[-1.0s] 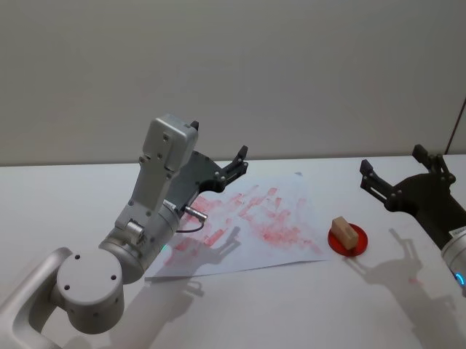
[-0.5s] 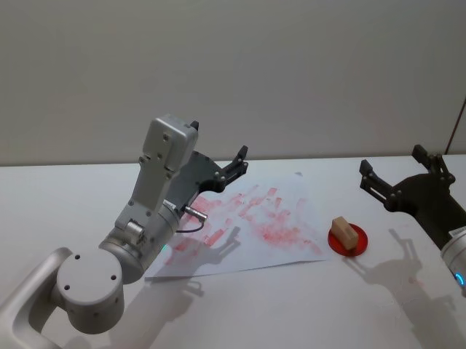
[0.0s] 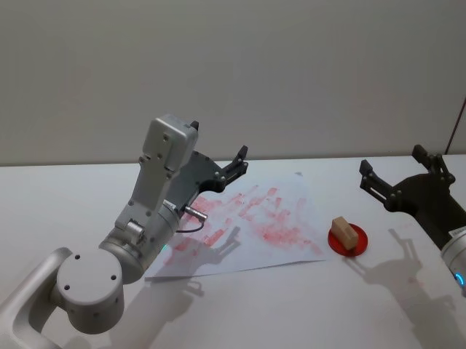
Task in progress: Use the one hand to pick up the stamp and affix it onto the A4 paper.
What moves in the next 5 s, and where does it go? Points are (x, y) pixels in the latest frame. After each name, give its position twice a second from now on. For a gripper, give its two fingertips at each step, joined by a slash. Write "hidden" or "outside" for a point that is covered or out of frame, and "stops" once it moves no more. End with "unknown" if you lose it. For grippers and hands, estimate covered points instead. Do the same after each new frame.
wooden block stamp: (344, 233) (344, 233) (344, 233) (344, 233) (344, 233) (344, 233) (342, 234) (340, 235) (329, 218) (316, 197) (282, 188)
robot's right gripper: (363, 167)/(413, 152) (368, 173)/(417, 158) (381, 206)/(429, 193) (366, 219)/(411, 204) (341, 231)/(381, 213) (326, 237)/(365, 219) (324, 235)/(351, 221) (331, 231)/(342, 226) (331, 228)/(340, 223) (309, 194)/(318, 188) (273, 186)/(281, 180)

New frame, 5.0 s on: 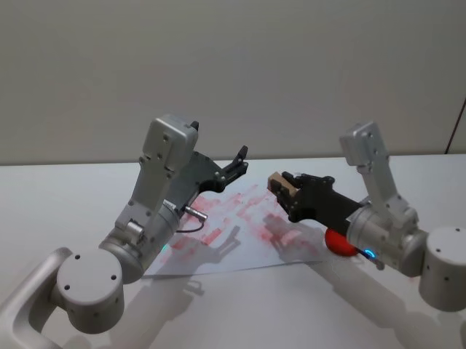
wooden block stamp: (282, 188) (274, 210) (270, 225) (269, 222) (274, 208) (303, 180) (343, 190) (351, 201) (351, 216) (350, 226) (351, 228)
robot's right gripper: (273, 186)/(281, 180) (265, 208)/(273, 203) (262, 223)/(270, 218) (261, 227)/(268, 222) (261, 203)/(269, 197) (296, 173)/(305, 168) (340, 188)/(349, 183) (350, 196)/(359, 192) (342, 213)/(351, 209) (343, 225)/(352, 221) (342, 223)/(351, 218)

